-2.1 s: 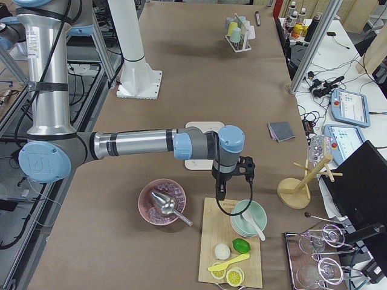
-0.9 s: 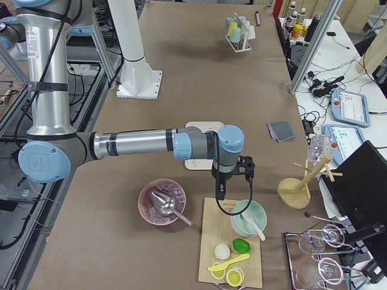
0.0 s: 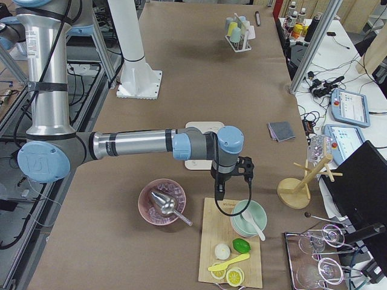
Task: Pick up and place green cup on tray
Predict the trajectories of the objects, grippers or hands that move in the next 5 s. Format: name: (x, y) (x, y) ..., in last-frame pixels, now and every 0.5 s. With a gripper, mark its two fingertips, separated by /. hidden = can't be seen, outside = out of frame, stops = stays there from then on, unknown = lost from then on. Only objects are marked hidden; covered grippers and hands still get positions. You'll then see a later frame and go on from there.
robot's left gripper: outside outside outside/(229, 6) (237, 4)/(228, 13) (236, 10)/(226, 20) (242, 10)/(232, 17) (244, 19)/(234, 20) (241, 27)/(232, 24) (238, 32)/(230, 27) (239, 36)/(231, 30) (240, 42)/(234, 35)
robot's right gripper: (217, 177)/(218, 197) (216, 177)/(216, 197) (217, 176)/(216, 197) (216, 172)/(215, 192) (218, 164)/(218, 181) (222, 159)/(222, 176) (225, 159)/(224, 175) (223, 161)/(221, 177) (218, 158)/(215, 173) (214, 156)/(211, 171) (210, 161)/(206, 174)

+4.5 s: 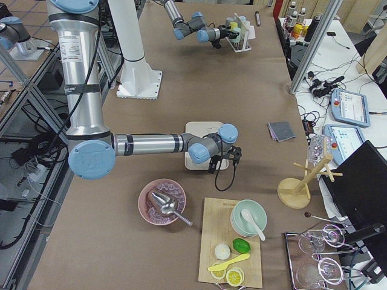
mint green cup: (235, 35) (236, 35) (236, 34) (236, 34) (237, 34) (237, 34) (237, 33) (237, 32) (238, 31) (238, 29) (238, 26)
cream rectangular tray: (206, 146) (209, 145) (211, 143) (213, 139) (213, 115) (213, 92) (212, 83) (211, 82) (209, 84) stops
robot's left gripper: (239, 36)/(231, 30) (240, 42)/(234, 36) (241, 43)/(234, 36) (241, 43)/(234, 37) (241, 43)/(234, 37) (241, 43)/(236, 38) (241, 43)/(236, 38) (241, 42)/(237, 37) (242, 40)/(237, 36) (241, 38)/(237, 34) (241, 36)/(237, 31)
robot's right gripper: (214, 157)/(210, 171) (209, 162)/(206, 174) (206, 167)/(205, 170) (206, 163)/(206, 164) (213, 135)/(213, 136) (213, 109)/(213, 109) (212, 99)/(212, 99) (211, 98)/(211, 98) (209, 100)/(209, 100) (209, 100)/(209, 103) (218, 98)/(218, 109)

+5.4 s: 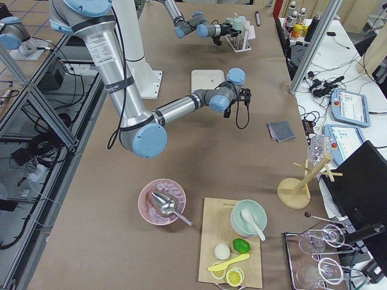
mint green cup: (238, 24) (239, 22) (241, 19) (240, 25) (238, 30) (236, 35) (231, 45) (225, 55) (220, 64) (218, 67) (217, 68)
robot's left gripper: (242, 33)/(237, 28) (244, 29)/(239, 25) (246, 29)/(241, 25) (247, 29)/(243, 28) (244, 33)/(241, 35) (240, 38)/(237, 42) (237, 46)/(233, 52) (230, 58)/(224, 65) (225, 68)/(218, 73) (224, 74)/(217, 77) (224, 72)/(216, 76)
robot's right gripper: (227, 111)/(227, 126) (218, 145)/(218, 162) (201, 178)/(203, 199) (199, 185)/(200, 206) (198, 186)/(199, 207) (199, 185)/(200, 207) (198, 189)/(198, 211) (199, 191)/(199, 213) stops

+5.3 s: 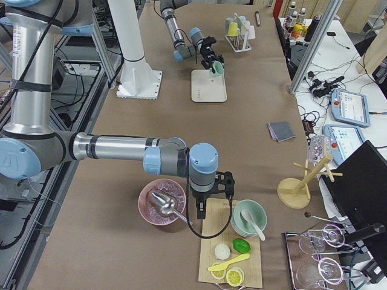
mint green cup: (216, 69) (214, 72) (212, 74) (212, 76) stops
robot's left gripper: (223, 72)/(215, 75) (220, 76)/(212, 79) (218, 79)/(210, 82) (218, 81)/(210, 84) (218, 81)/(209, 85) (218, 78)/(206, 83) (218, 76)/(206, 81) (217, 73)/(205, 78) (220, 69)/(208, 74) (233, 61)/(223, 69) (249, 44)/(239, 53)

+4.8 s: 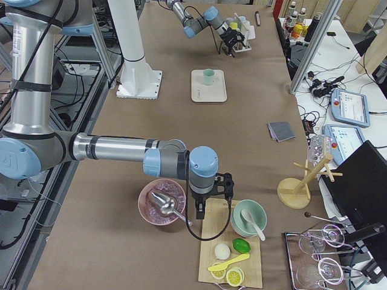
robot's left gripper: (244, 51)/(234, 60) (253, 29)/(244, 39) (256, 10)/(248, 22) outside/(241, 7) outside/(226, 3) outside/(213, 4) outside/(209, 4) stops

